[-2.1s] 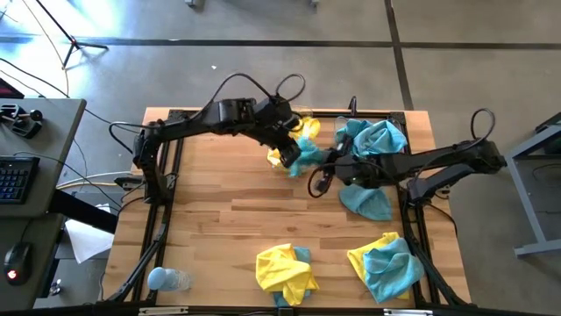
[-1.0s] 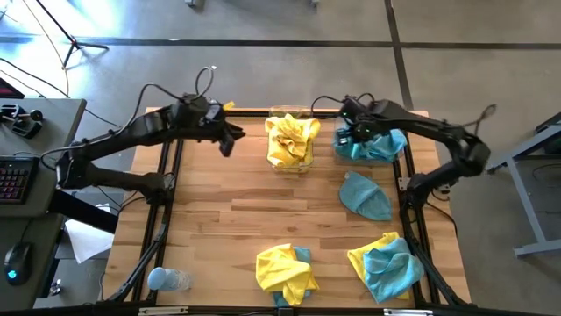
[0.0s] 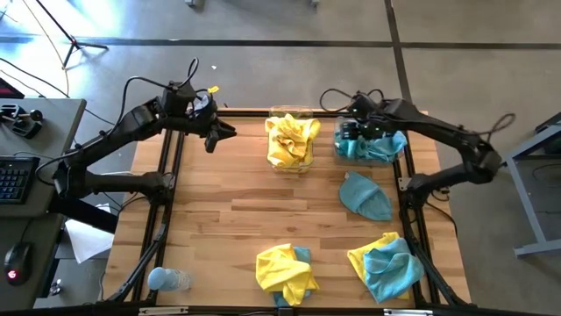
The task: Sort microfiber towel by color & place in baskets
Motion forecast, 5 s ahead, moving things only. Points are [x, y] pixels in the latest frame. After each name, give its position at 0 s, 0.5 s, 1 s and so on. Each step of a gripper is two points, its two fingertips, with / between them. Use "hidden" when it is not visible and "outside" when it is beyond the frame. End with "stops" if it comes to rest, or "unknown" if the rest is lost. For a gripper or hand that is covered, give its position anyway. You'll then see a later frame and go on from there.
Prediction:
yellow microfiber towel: [285, 273] [285, 273] [285, 273] [285, 273] [285, 273] [285, 273] [285, 273] [285, 273] [285, 273] [286, 263] [285, 211]
robot's left gripper: [235, 130]/[236, 134] [235, 130]/[236, 134] [235, 133]/[236, 137] [235, 134]/[236, 137] [244, 148]/[245, 151] [263, 192]/[263, 193] [283, 228]/[283, 228] [293, 246]/[293, 252] [269, 256]/[269, 263] [265, 256]/[265, 256] [268, 193]/[268, 193]
robot's right gripper: [351, 135]/[363, 135] [351, 139]/[354, 138] [348, 152]/[348, 152] [351, 140]/[352, 139] [358, 155]/[358, 155] [346, 203]/[346, 203] [351, 233]/[351, 233] [356, 242]/[356, 242] [357, 240]/[357, 240] [355, 236]/[355, 236] [352, 228]/[352, 228]

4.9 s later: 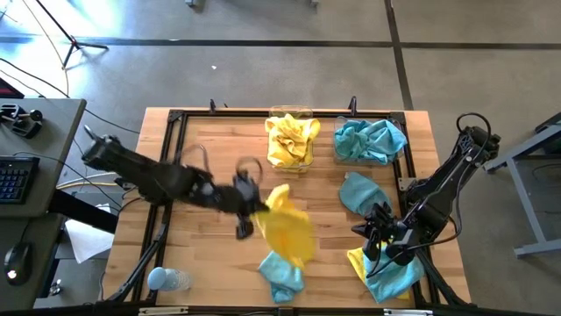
yellow microfiber towel: [286, 227] [280, 144] [292, 102] [294, 122] [294, 134] stops
robot's left gripper: [269, 208]/[269, 208] [264, 129]/[264, 129] [277, 81]/[277, 81] [284, 118]/[284, 118] [293, 123]/[293, 123] [293, 136]/[293, 136] [295, 139]/[295, 140] [293, 127]/[293, 132] [284, 128]/[284, 132] [282, 146]/[282, 149] [282, 136]/[282, 138]
robot's right gripper: [352, 230]/[352, 230] [348, 221]/[348, 221] [342, 205]/[342, 205] [342, 196]/[342, 196] stops

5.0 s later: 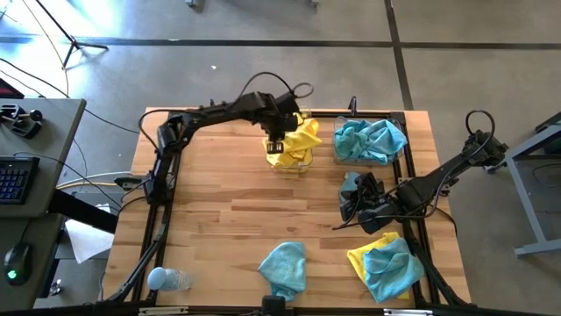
robot's left gripper: [282, 136]/[282, 138] [298, 133]/[298, 136] [300, 147]/[300, 150] [298, 143]/[298, 146] [294, 142]/[295, 144] [300, 197]/[300, 200] [270, 198]/[270, 200] [243, 191]/[243, 194] [230, 193]/[229, 196] stops
robot's right gripper: [342, 193]/[342, 193] [342, 192]/[342, 192] [341, 192]/[341, 192] [342, 191]/[342, 191] [347, 191]/[347, 191] [348, 192]/[348, 192] [345, 199]/[345, 199] [347, 215]/[347, 215] [369, 251]/[374, 250] [379, 271]/[397, 267] [373, 272]/[387, 268]

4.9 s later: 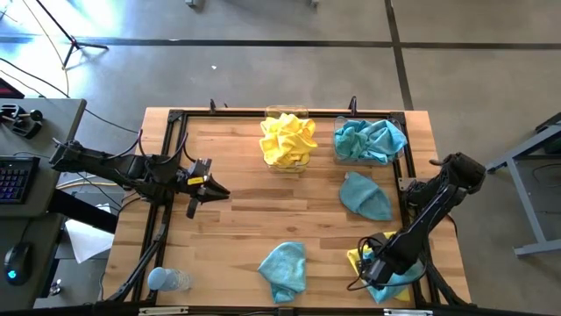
blue microfiber towel: [391, 270] [388, 270] [384, 267] [363, 237] [335, 182] [361, 133] [355, 168] [349, 204] [341, 232] [326, 231] [323, 234]
yellow microfiber towel: [380, 264] [379, 264] [371, 267] [349, 237] [317, 184] [339, 142] [335, 174] [330, 207] [324, 232] [315, 232] [315, 233]
robot's left gripper: [230, 194]/[229, 197] [230, 194]/[229, 197] [230, 192]/[230, 195] [225, 188]/[225, 191] [217, 180]/[217, 183] [218, 173]/[218, 176] [218, 165]/[218, 167] [218, 167]/[219, 169] [218, 176]/[218, 178] [218, 177]/[218, 180] [218, 180]/[217, 183]
robot's right gripper: [373, 272]/[390, 268] [380, 270]/[381, 270] [384, 264]/[385, 264] [366, 235]/[367, 235] [335, 180]/[335, 180] [361, 131]/[361, 131] [352, 156]/[352, 156] [357, 212]/[357, 212] [339, 236]/[342, 235] [325, 234]/[328, 232] [323, 231]/[328, 229]

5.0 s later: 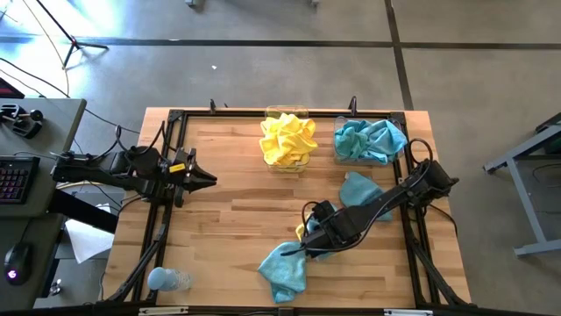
blue microfiber towel: [323, 234] [323, 235] [329, 227] [337, 195] [351, 158] [366, 134] [373, 133] [368, 137] [361, 141] stops
robot's left gripper: [218, 180]/[217, 183] [218, 180]/[217, 183] [218, 180]/[217, 183] [217, 181]/[217, 184] [218, 175]/[218, 178] [218, 167]/[218, 170] [216, 157]/[217, 159] [215, 149]/[216, 151] [214, 143]/[215, 145] stops
robot's right gripper: [323, 231]/[328, 229] [326, 234]/[330, 233] [330, 229]/[331, 229] [335, 197]/[336, 197] [360, 141]/[361, 141] [384, 107]/[384, 107] [366, 104]/[366, 104] [369, 135]/[369, 135] [353, 136]/[353, 136] [353, 150]/[353, 150] [350, 144]/[353, 143]

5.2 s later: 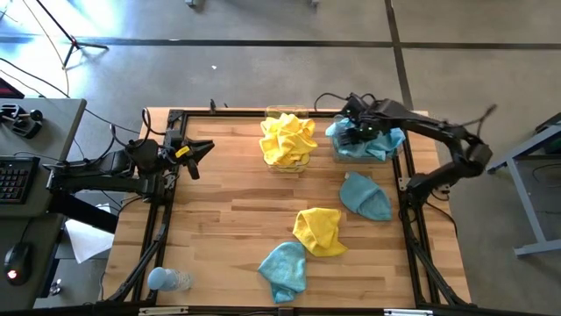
robot's right gripper: [352, 140]/[359, 139] [347, 123]/[352, 122] [352, 135]/[352, 135] [348, 140]/[348, 140] [352, 132]/[354, 132] [363, 141]/[365, 140] [357, 155]/[357, 155] [360, 155]/[360, 155] [361, 154]/[361, 154] [364, 141]/[364, 141] [369, 148]/[369, 148]

